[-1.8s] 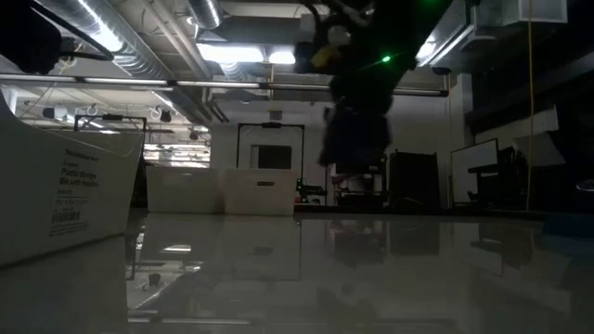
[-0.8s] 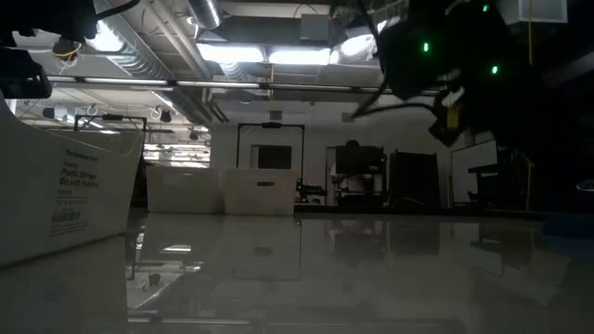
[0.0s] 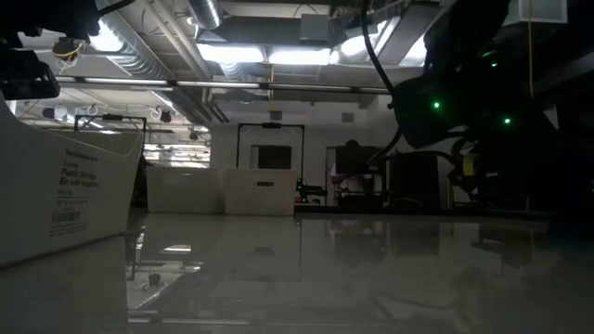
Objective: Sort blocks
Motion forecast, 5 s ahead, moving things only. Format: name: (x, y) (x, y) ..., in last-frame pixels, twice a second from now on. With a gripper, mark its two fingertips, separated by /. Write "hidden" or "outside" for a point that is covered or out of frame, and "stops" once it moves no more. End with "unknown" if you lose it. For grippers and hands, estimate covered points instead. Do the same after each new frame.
blue block: (570, 225) (535, 224) (332, 142) (259, 96) (259, 96) (258, 94) (257, 92) (254, 92) (250, 92) (244, 82) (221, 103)
robot's left gripper: outside (0, 100)/outside (107, 81)/(104, 47) (177, 78)/(192, 48) (235, 99)/(249, 72) (253, 114)/(267, 87) (261, 111)/(272, 90) (262, 109)/(271, 92) (261, 110)/(269, 95) (261, 95)/(268, 80) (222, 121)/(229, 115)
robot's right gripper: outside/(591, 227) (556, 232)/(553, 227) (294, 145)/(300, 157) (247, 99)/(255, 105) (248, 99)/(255, 103) (247, 98)/(255, 102) (245, 93)/(253, 98) (246, 93)/(256, 99) (242, 91)/(256, 100) (280, 85)/(288, 89) (370, 94)/(364, 116)

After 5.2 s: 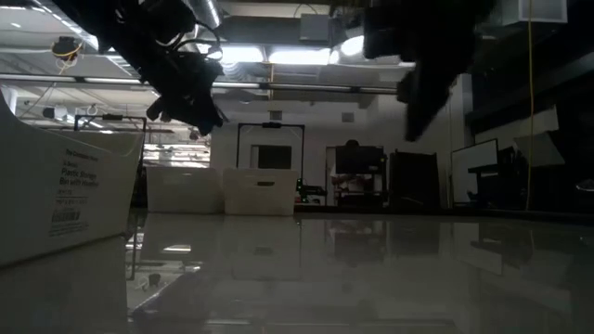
blue block: (210, 115) (196, 154) hidden hidden hidden hidden hidden hidden hidden hidden hidden
blue block: hidden hidden hidden hidden hidden hidden hidden (251, 123) (230, 78) (225, 56) (224, 48)
robot's left gripper: (212, 127)/(219, 124) (202, 132)/(211, 130) (199, 132)/(211, 131) (198, 133)/(211, 130) (198, 134)/(211, 131) (199, 133)/(212, 130) (185, 126)/(197, 111) (169, 114)/(176, 92) (196, 87)/(199, 61) (203, 80)/(205, 54) (218, 49)/(217, 21)
robot's right gripper: (419, 105)/(409, 129) (575, 76)/(523, 111) outside outside outside outside (421, 205)/(409, 194) (246, 113)/(250, 107) (223, 64)/(229, 60) (217, 33)/(226, 30) (216, 29)/(225, 27)

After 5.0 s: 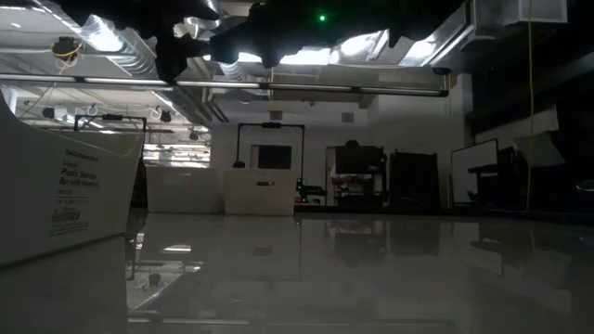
robot's left gripper: (218, 49)/(217, 21) (217, 49)/(216, 19) (228, 54)/(226, 23) (234, 46)/(234, 29) (230, 56)/(230, 40) (216, 111)/(221, 106) (199, 122)/(210, 116) (155, 76)/(160, 67) (155, 49)/(146, 27) (159, 70)/(144, 54) (158, 72)/(142, 58)
robot's right gripper: (216, 29)/(225, 27) (215, 23)/(224, 21) (211, 13)/(220, 11) (212, 14)/(221, 12) (210, 14)/(225, 14) (315, 18)/(332, 1) (319, 9)/outside outside (387, 8)/(383, 28) (427, 69)/(425, 80) (464, 56)/(456, 73)

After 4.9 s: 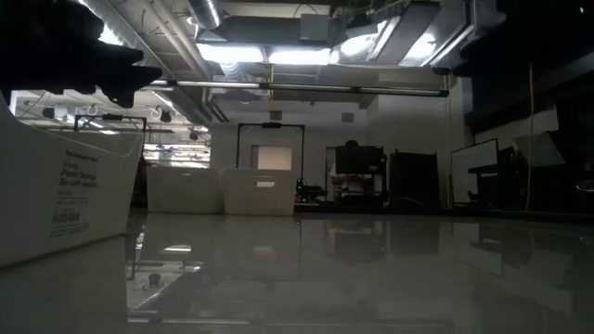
robot's left gripper: (157, 71)/(141, 57) (162, 90)/(152, 79) (162, 103)/(154, 93) (163, 105)/(155, 95) stops
robot's right gripper: (459, 50)/(452, 67) (467, 88)/(464, 99) (474, 74)/(468, 86) (471, 81)/(462, 95) (474, 61)/(462, 78) (475, 32)/(464, 53) (469, 79)/(461, 92) stops

